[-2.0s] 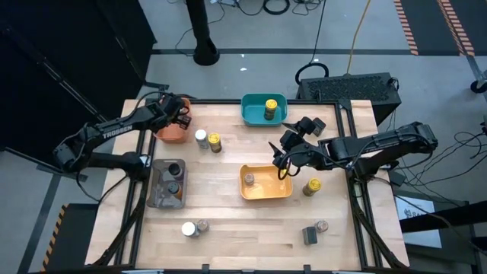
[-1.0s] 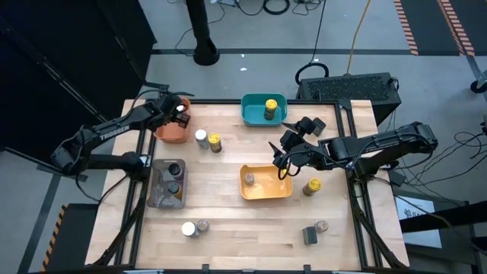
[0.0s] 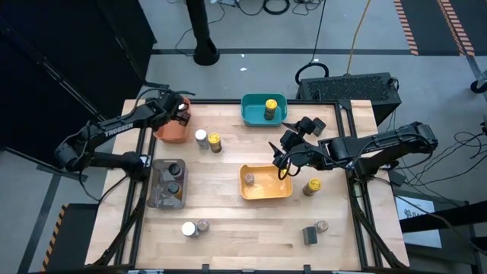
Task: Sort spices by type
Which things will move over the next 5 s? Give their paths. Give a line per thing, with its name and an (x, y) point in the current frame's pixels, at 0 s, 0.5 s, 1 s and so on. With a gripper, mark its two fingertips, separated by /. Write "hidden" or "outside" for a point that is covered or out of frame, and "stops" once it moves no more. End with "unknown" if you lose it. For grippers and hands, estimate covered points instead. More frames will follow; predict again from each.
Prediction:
robot's left gripper: (173, 109)/(173, 109) (180, 110)/(181, 110) (195, 123)/(195, 124) (202, 130)/(202, 130) (204, 135)/(205, 136) (204, 135)/(204, 136) (204, 135)/(204, 136) (204, 136)/(205, 136) (204, 136)/(205, 136) (214, 139)/(216, 146) (214, 131)/(219, 142)
robot's right gripper: (269, 141)/(282, 124) (269, 142)/(282, 125) (269, 145)/(280, 128) (269, 146)/(280, 129) (269, 148)/(280, 130) (272, 147)/(281, 128) (273, 145)/(283, 126) (274, 147)/(284, 129) stops

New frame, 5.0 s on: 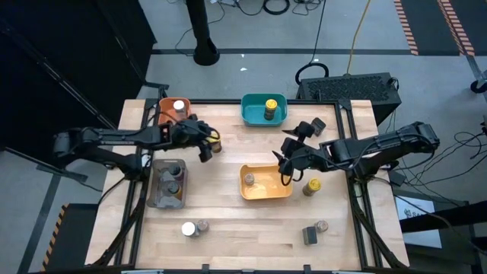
yellow-capped spice jar: (215, 142) (215, 142) (214, 141) (215, 142) (216, 144) (218, 145) (234, 132) (250, 113) (254, 106) stops
robot's left gripper: (214, 131)/(219, 142) (214, 128)/(218, 140) (212, 130)/(216, 142) (217, 133)/(220, 144) (216, 133)/(219, 143) (219, 135)/(222, 146) (233, 121)/(237, 133) (252, 105)/(255, 117) (254, 93)/(257, 105) stops
robot's right gripper: (273, 150)/(282, 132) (273, 150)/(282, 132) (272, 151)/(281, 133) (272, 151)/(281, 133) (272, 151)/(281, 133) (272, 151)/(281, 133) (277, 153)/(285, 134) (288, 149)/(298, 131) (291, 154)/(301, 136) stops

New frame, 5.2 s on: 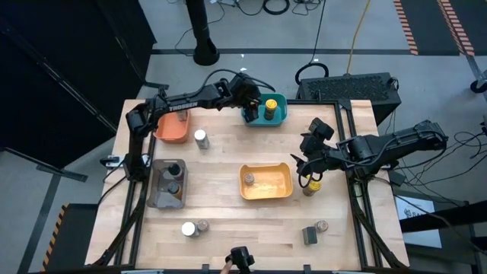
robot's left gripper: (253, 95)/(257, 105) (251, 96)/(255, 106) (251, 100)/(255, 109) (251, 104)/(255, 114) (250, 104)/(255, 114) (252, 102)/(257, 113) (253, 97)/(258, 109) (244, 119)/(248, 134) (214, 143)/(218, 157) (207, 138)/(211, 153) (206, 163)/(206, 177)

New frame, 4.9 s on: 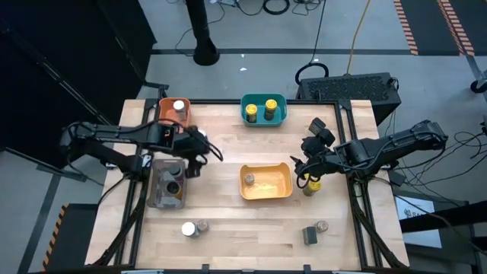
robot's left gripper: (205, 150)/(206, 164) (203, 178)/(203, 193) (202, 169)/(203, 184) (203, 155)/(206, 170) (202, 148)/(207, 162) (202, 147)/(206, 162) (202, 147)/(207, 162) (202, 147)/(207, 162) (210, 148)/(214, 164) (206, 128)/(213, 142) (193, 124)/(200, 137)
robot's right gripper: (290, 156)/(302, 140) (290, 157)/(302, 142) (300, 178)/(312, 166) (316, 181)/(333, 172) (309, 188)/(326, 180) (307, 186)/(325, 178) (303, 191)/(319, 183) (308, 189)/(318, 184) (319, 171)/(328, 167) (293, 144)/(300, 136) (281, 126)/(284, 117)

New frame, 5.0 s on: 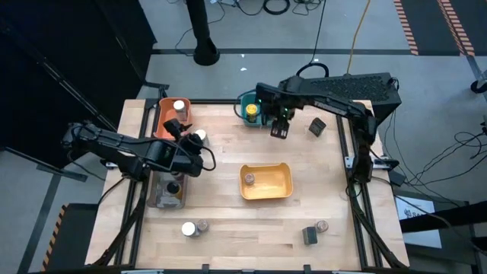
robot's left gripper: (192, 124)/(199, 137) (190, 124)/(197, 136) (190, 124)/(197, 136) (190, 124)/(197, 136) (190, 124)/(197, 136) (190, 124)/(198, 137) (190, 124)/(198, 137) (190, 124)/(198, 137) (191, 125)/(198, 138) (199, 136)/(206, 149) (206, 143)/(212, 157)
robot's right gripper: (281, 125)/(283, 116) (281, 114)/(284, 105) (279, 110)/(282, 102) (277, 114)/(281, 106) (278, 112)/(281, 104) (276, 112)/(280, 104) (276, 114)/(280, 107) (275, 118)/(281, 106) (275, 106)/(282, 94) (271, 120)/(278, 104) (285, 185)/(293, 171)

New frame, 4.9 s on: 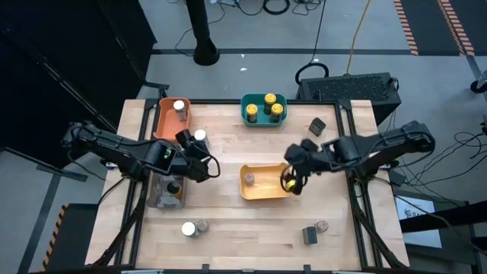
robot's left gripper: (205, 143)/(212, 157) (206, 142)/(212, 156) (205, 137)/(211, 151) (208, 136)/(212, 151) (212, 131)/(217, 146) (225, 155)/(224, 172) (236, 165)/(232, 181) (236, 164)/(232, 180) (236, 164)/(232, 180) (236, 164)/(232, 180) (246, 177)/(240, 193)
robot's right gripper: (280, 176)/(286, 161) (307, 205)/(320, 195) (314, 215)/(331, 208) (316, 230)/(333, 224) (316, 236)/(333, 231) (308, 242)/(325, 237) (304, 243)/(320, 236) (300, 239)/(316, 232) (301, 237)/(311, 231) (301, 233)/(305, 230) (295, 222)/(299, 218)

